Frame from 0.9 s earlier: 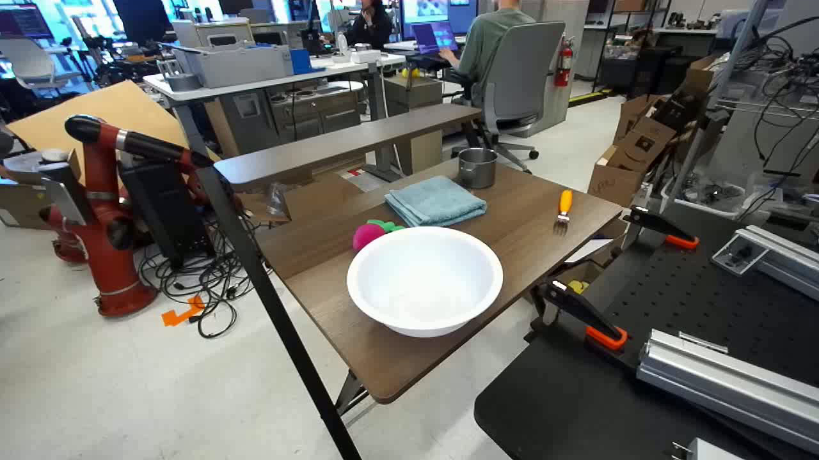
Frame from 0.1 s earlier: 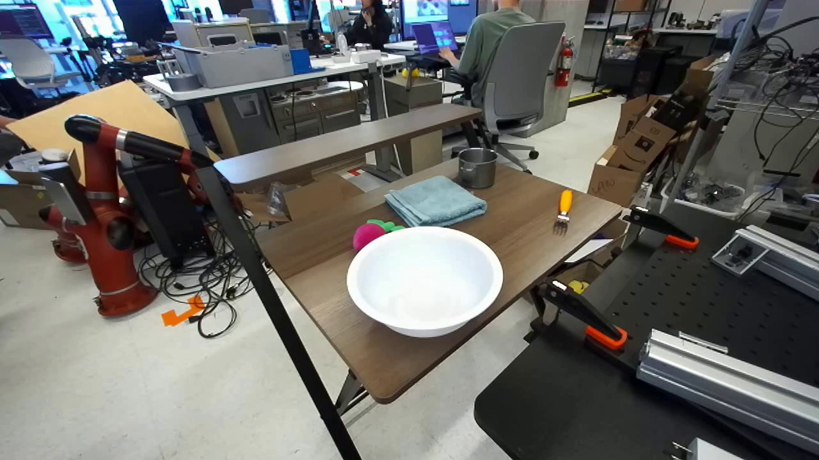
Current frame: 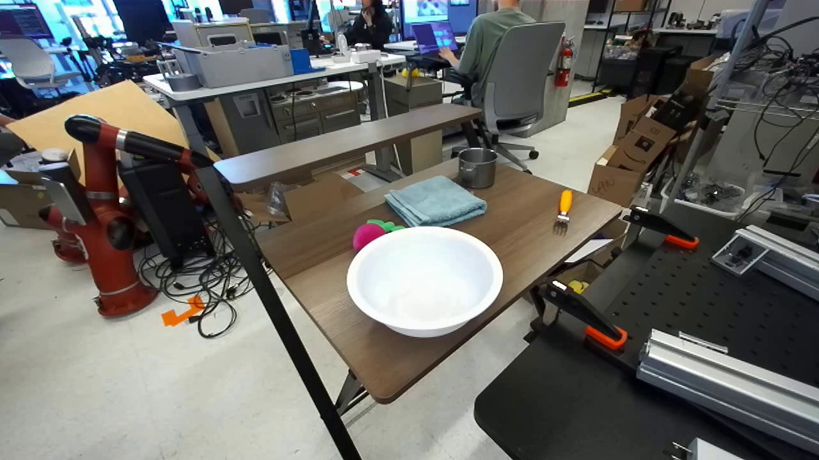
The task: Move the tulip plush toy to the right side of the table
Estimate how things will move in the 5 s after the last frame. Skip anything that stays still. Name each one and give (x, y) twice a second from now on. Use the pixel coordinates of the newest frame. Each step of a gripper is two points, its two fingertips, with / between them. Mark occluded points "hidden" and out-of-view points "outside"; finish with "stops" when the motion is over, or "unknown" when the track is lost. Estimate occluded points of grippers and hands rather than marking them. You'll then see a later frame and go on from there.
pink and green tulip plush toy: (375, 235) (375, 235) (375, 235) (375, 235) (375, 235) (375, 235) (375, 235) (373, 237) (372, 238) (368, 236) (360, 226)
gripper: outside (566, 3)/outside (469, 90)/(393, 72) (430, 151)/(366, 140) (423, 179)/(371, 169) (418, 206)/(372, 196) (413, 221)/(371, 210) (410, 229)/(371, 221) (410, 235)/(383, 230) (401, 237)/(395, 237) (392, 230)/(390, 230)

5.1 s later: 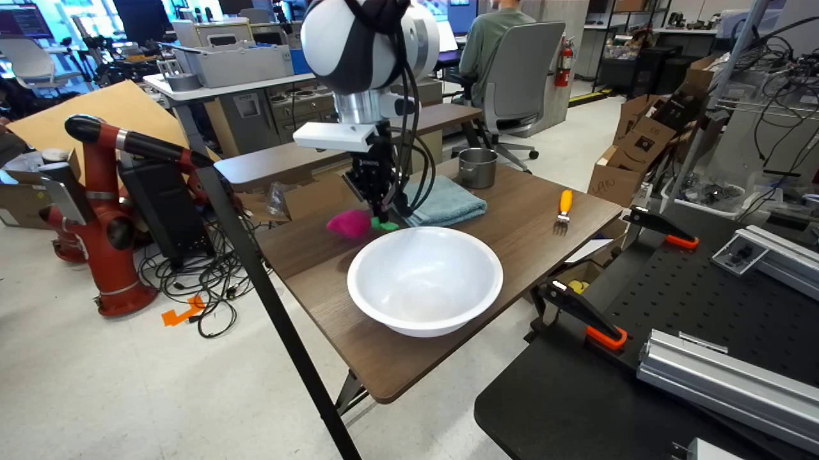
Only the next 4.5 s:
pink and green tulip plush toy: (358, 224) (398, 209) (437, 195) (473, 188) (496, 206) (520, 224) (531, 235) stops
gripper: (384, 221)/(382, 220) (368, 178)/(365, 177) (429, 163)/(426, 162) (506, 188)/(503, 188) (542, 204)/(539, 204) (554, 221)/(551, 221) (548, 232)/(545, 232) (552, 231)/(527, 227) (546, 215)/(499, 207) (517, 148)/(467, 131)

